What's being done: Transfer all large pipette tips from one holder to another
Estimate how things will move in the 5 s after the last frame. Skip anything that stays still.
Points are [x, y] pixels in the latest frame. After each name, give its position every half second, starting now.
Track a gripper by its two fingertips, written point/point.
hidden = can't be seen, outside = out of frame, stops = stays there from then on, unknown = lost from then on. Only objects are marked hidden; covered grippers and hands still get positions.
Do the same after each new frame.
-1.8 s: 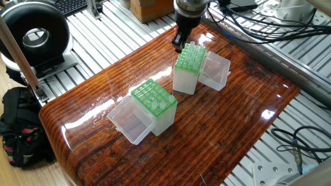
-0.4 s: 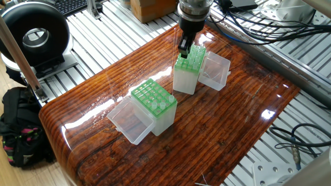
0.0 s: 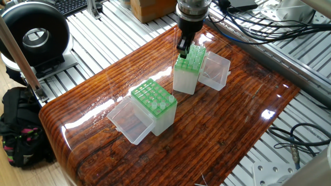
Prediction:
gripper: [182, 58]/[185, 53] [182, 58]/[185, 53] [183, 59]/[185, 54] [184, 59]/[187, 54] [184, 60]/[187, 55] [185, 60]/[187, 56] [186, 59]/[187, 56] [186, 57]/[188, 55] [186, 53]/[188, 51] [184, 48]/[186, 46] [183, 41]/[185, 39]

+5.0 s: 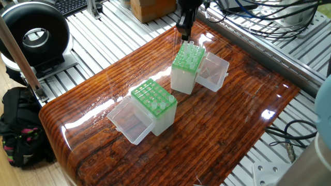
translucent pipette tip: [185, 54] [185, 53] [185, 52] [185, 50] [185, 50] [187, 43] [180, 34] [166, 42] [163, 43] [156, 52] [156, 52]
gripper: [183, 40]/[185, 38] [184, 37]/[185, 35] [184, 35]/[185, 33] [184, 33]/[186, 31] [184, 27]/[186, 25] [183, 22]/[185, 20] [178, 19]/[180, 16] [165, 24]/[167, 22] [155, 40]/[157, 37] [159, 46]/[161, 43] [157, 52]/[159, 50]

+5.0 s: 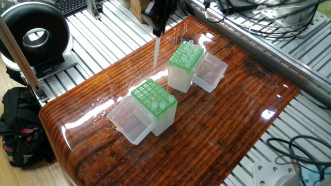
translucent pipette tip: [156, 52] [157, 65] [153, 74] [147, 81] [146, 84] [146, 84] [146, 84] [146, 84] [148, 86] stops
gripper: [158, 45]/[160, 43] [158, 50]/[160, 47] [148, 63]/[151, 61] [143, 65]/[146, 62] [145, 66]/[147, 64] [146, 70]/[148, 67] [147, 70]/[149, 68] [149, 70]/[151, 67] [148, 71]/[151, 68] stops

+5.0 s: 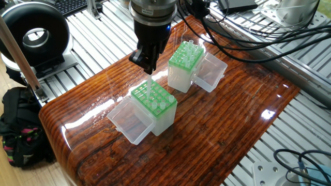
translucent pipette tip: [149, 86] [148, 104] [147, 107] stops
gripper: [147, 73]/[150, 70] [146, 74]/[151, 69] [147, 74]/[152, 68] [151, 68]/[156, 62] [163, 56]/[166, 51] [168, 56]/[172, 51] [172, 54]/[175, 50] [176, 50]/[179, 46] [174, 52]/[177, 47] [174, 57]/[178, 52] [178, 61]/[181, 56]

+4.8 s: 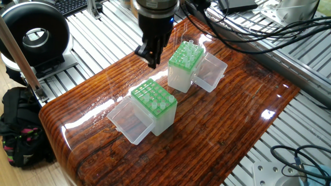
translucent pipette tip: [184, 67] [184, 67] [184, 67] [184, 67] [184, 67] [184, 67] [184, 67] [184, 67] [184, 65] [183, 58] [182, 52]
gripper: [174, 56]/[177, 51] [177, 60]/[180, 55] [179, 61]/[183, 56] [181, 62]/[184, 56] [181, 62]/[185, 57] [182, 63]/[186, 58] [182, 63]/[186, 58] [182, 62]/[185, 59] [183, 61]/[184, 58] [183, 58]/[185, 56] [181, 49]/[182, 46]

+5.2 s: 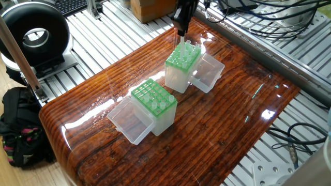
translucent pipette tip: [182, 50] [184, 47] [185, 45] [185, 45] [185, 45] [185, 42] [186, 40] [187, 43] [187, 44] [176, 62] [171, 61]
green-topped tip holder with clear lid: [192, 69] [192, 68] [191, 68] [191, 68] [191, 68] [192, 74] stops
gripper: [179, 36]/[181, 34] [183, 32]/[184, 31] [182, 29]/[183, 27] [182, 29]/[184, 26] [181, 29]/[183, 27] [183, 27]/[185, 25] [183, 26]/[185, 23] [187, 27]/[189, 25] [179, 37]/[182, 35] [176, 45]/[179, 43] [171, 45]/[174, 42]

